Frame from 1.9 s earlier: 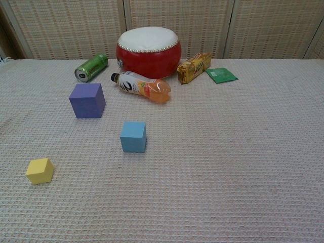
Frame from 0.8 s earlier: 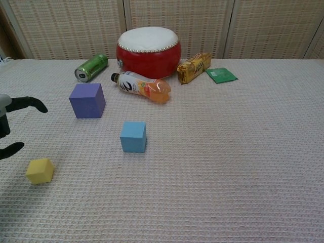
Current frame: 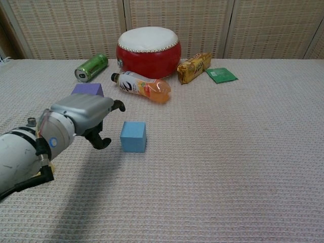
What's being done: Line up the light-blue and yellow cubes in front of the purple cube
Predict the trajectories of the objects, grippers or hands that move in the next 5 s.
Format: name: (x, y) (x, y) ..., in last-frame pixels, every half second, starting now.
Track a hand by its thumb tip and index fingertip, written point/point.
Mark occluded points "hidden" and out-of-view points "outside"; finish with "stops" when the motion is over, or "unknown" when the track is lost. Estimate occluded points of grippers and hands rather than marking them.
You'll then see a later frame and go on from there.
light-blue cube: (134, 137) (134, 137) (135, 136) (108, 120) (92, 116) (89, 118) (87, 119) stops
robot hand: (110, 140)/(124, 110) (120, 144)/(132, 119) (129, 145)/(139, 121) (103, 129)/(113, 105) (88, 124)/(96, 102) (84, 126)/(93, 105) (82, 127)/(91, 106) (83, 127)/(95, 105) (89, 137)/(103, 114) (77, 147)/(90, 129) (72, 158)/(90, 136)

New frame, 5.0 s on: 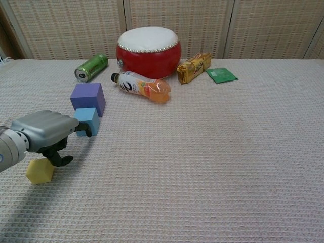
robot hand: (72, 158)/(90, 136) (72, 153)/(90, 130) (71, 150)/(88, 128) (72, 151)/(88, 128) (72, 151)/(89, 128) (77, 156)/(96, 131) (54, 162)/(75, 135) (31, 176)/(52, 148) (36, 178)/(57, 149) (35, 178)/(52, 155) (32, 178)/(46, 158)

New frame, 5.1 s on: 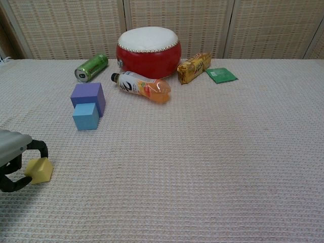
yellow cube: (39, 171) (43, 161) (64, 143) (76, 135) (80, 133) (82, 134) (82, 133) (83, 134) (83, 134) stops
robot hand: (31, 178)/(45, 158) (36, 168)/(49, 148) (58, 149)/(69, 132) (71, 140)/(81, 124) (75, 139)/(85, 123) (76, 139)/(86, 123) (76, 139)/(87, 123) (77, 140)/(88, 125) (74, 147)/(87, 129) (68, 158)/(83, 138) (65, 161)/(82, 138)

